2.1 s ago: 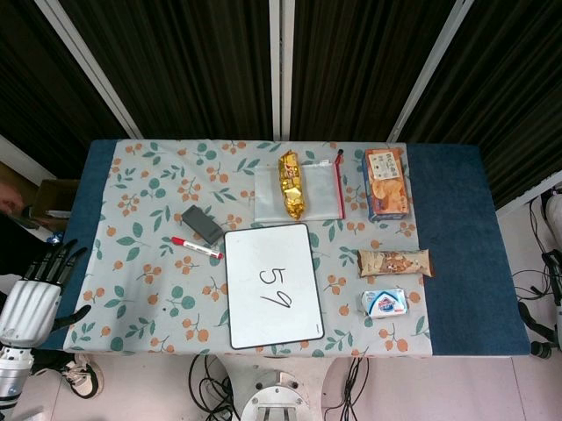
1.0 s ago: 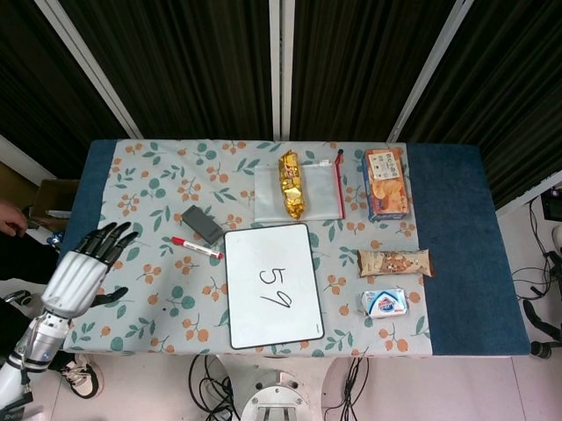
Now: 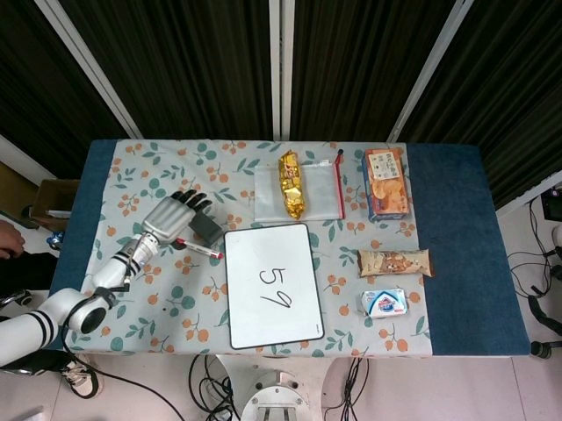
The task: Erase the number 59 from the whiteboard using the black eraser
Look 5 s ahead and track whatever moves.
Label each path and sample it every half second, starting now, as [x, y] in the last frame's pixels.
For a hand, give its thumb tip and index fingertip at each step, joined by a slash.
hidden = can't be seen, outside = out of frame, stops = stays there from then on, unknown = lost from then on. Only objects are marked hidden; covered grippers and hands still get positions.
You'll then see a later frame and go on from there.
black eraser: [202, 225] [202, 225] [202, 225] [202, 225] [203, 225] [207, 224] [220, 237] [237, 285] [251, 310] [257, 305] [269, 306]
left robot hand: [184, 246]/[211, 203] [189, 240]/[210, 207] [193, 239]/[214, 209] [197, 240]/[215, 213] [198, 239]/[213, 215] [201, 239]/[216, 213] [212, 251]/[229, 226] [228, 297]/[251, 274] [241, 321]/[268, 301] [246, 316]/[273, 297] [258, 316]/[285, 297]
right robot hand: [531, 296]/[557, 249] [535, 299]/[560, 251] [534, 299]/[559, 251] [535, 298]/[560, 250] [531, 297]/[558, 249] [533, 298]/[559, 250] [533, 298]/[559, 251] [535, 298]/[560, 254] [543, 298]/[560, 264] stops
human hand: [9, 257]/[18, 255] [4, 277]/[15, 275] [17, 208]/[25, 210] [12, 203]/[20, 203] [1, 289]/[7, 289] [14, 210]/[22, 211] [3, 202]/[12, 200] [7, 266]/[18, 265] [6, 248]/[16, 244] [10, 209]/[13, 203] [3, 241]/[9, 236]

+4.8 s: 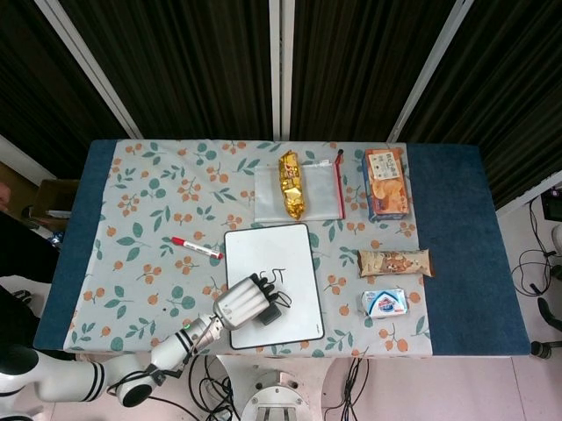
black eraser: [262, 304] [279, 308] [289, 296] [273, 265] [282, 271] [291, 286] [269, 275] [249, 265] [260, 296] [243, 291] [203, 233]
left robot hand: [251, 315]/[278, 296] [269, 318]/[296, 299] [278, 306]/[305, 287] [264, 277]/[286, 254] [272, 283]/[296, 261] [281, 297]/[306, 276] [260, 287]/[284, 265] [240, 277]/[263, 254] [250, 307]/[277, 286] [234, 303]/[259, 281] [198, 246]/[213, 219]
right robot hand: [540, 297]/[560, 261] [544, 299]/[560, 265] [547, 300]/[560, 267] [544, 298]/[560, 265] [542, 299]/[560, 262] [540, 300]/[560, 261] [537, 299]/[560, 257] [533, 298]/[559, 252] [531, 299]/[558, 252] [529, 298]/[555, 251] [522, 297]/[545, 249]
human hand: [2, 210]/[7, 207] [4, 289]/[12, 281] [15, 226]/[24, 221] [2, 194]/[9, 189] [8, 249]/[17, 245] [9, 267]/[19, 265] [2, 212]/[9, 209] [12, 218]/[20, 216] [11, 269]/[21, 267] [15, 236]/[24, 233] [12, 194]/[19, 192]

